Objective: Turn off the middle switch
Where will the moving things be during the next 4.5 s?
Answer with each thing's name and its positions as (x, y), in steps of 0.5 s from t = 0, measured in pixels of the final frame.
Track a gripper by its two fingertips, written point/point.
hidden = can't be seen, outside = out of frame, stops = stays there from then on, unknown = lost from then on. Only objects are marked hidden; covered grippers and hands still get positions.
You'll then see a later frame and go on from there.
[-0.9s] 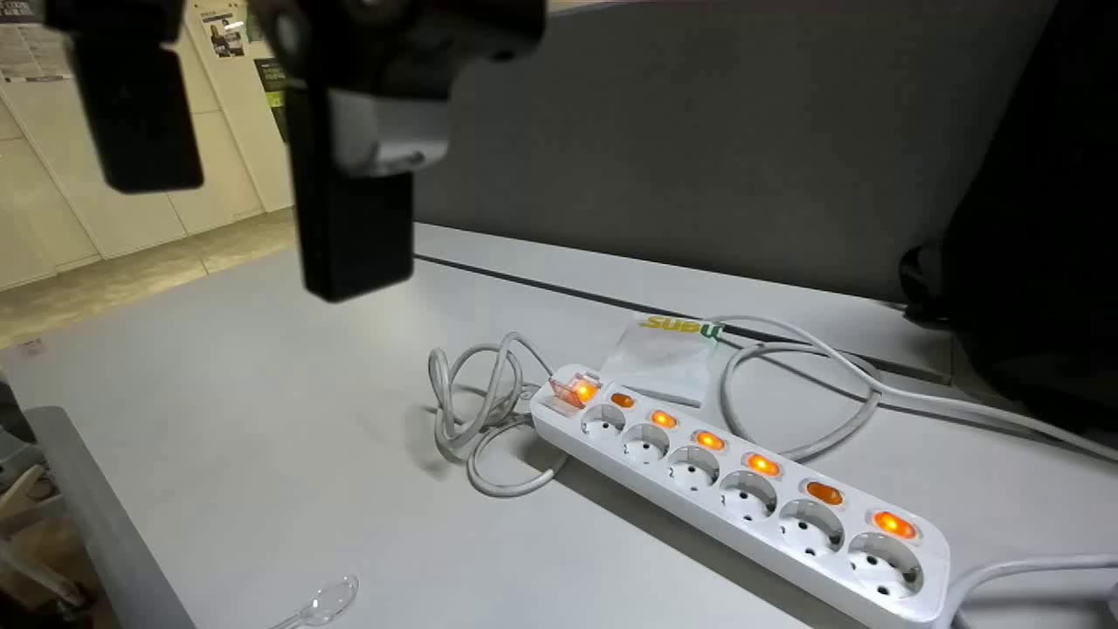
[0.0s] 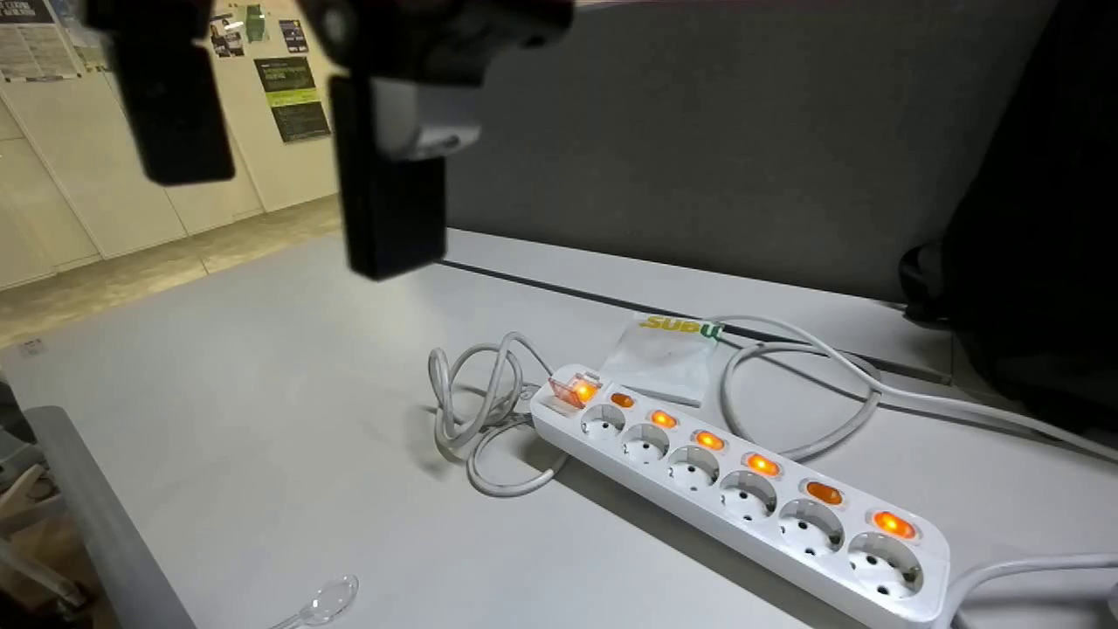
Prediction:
black two-finger gripper: (190, 176)/(397, 267) (462, 145)/(666, 151) (605, 203)/(698, 214) (720, 247)/(731, 249) (727, 287)/(738, 287) (733, 326)/(745, 326) (745, 379)/(758, 381) (725, 416)/(737, 417) (700, 440)/(712, 442) (694, 445)/(705, 447)

